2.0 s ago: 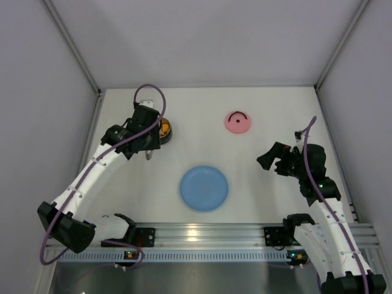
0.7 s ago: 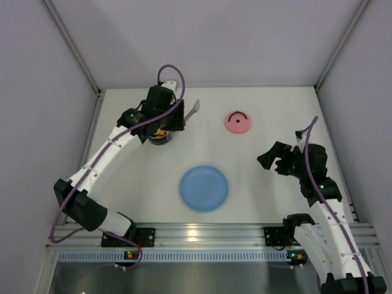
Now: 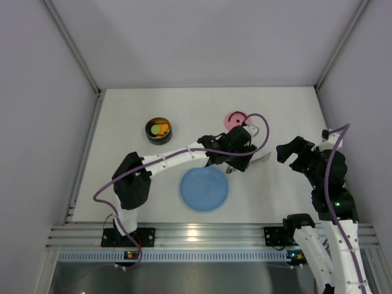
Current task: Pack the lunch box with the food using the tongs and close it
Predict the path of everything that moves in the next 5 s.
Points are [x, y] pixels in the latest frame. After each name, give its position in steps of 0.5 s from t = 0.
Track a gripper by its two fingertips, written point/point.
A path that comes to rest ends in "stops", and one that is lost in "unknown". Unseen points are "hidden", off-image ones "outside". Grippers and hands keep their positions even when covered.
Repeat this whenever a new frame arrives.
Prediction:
metal tongs: [249, 162] [253, 170] stops
pink round lid: [238, 122] [238, 122] [238, 122] [238, 122] [238, 122] [238, 122] [239, 123] [237, 120] [226, 104] [188, 119] [164, 128]
robot's left gripper: [237, 160]/[247, 166] [243, 171]/[255, 179] [243, 157]/[257, 164] [225, 96]/[240, 98] [228, 108]/[242, 114] [230, 112]/[243, 118] [234, 115]/[241, 118] [232, 118]/[233, 119] [223, 97]/[224, 97] [173, 119]/[174, 118] [156, 128]/[156, 128]
robot's right gripper: [279, 146]/[298, 153] [277, 147]/[296, 154] [276, 142]/[296, 149] [273, 135]/[292, 142] [272, 135]/[291, 142] [271, 135]/[290, 142] [270, 137]/[289, 144] [269, 138]/[288, 144] [268, 136]/[286, 142] [263, 137]/[281, 143] [260, 135]/[276, 141]

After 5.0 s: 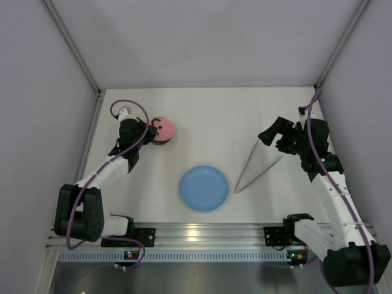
round metal lunch box: [159, 131] [159, 131] [159, 131] [159, 132] [159, 132] [160, 131] [161, 130] [163, 129] [165, 128] [166, 129] [168, 130]
robot's left gripper: [155, 128]/[155, 128] [155, 124]/[155, 124] [155, 126]/[155, 126] [152, 129]/[152, 128] [152, 129]/[153, 129] [151, 128]/[154, 124] [149, 127]/[156, 121] [155, 124]/[163, 120] [155, 125]/[166, 122] [157, 125]/[169, 122] [157, 127]/[170, 124]

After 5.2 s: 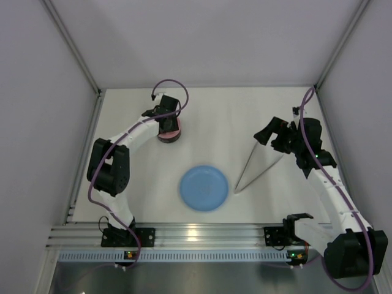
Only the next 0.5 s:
robot's left gripper: [156, 130]/[171, 128] [155, 123]/[171, 120]

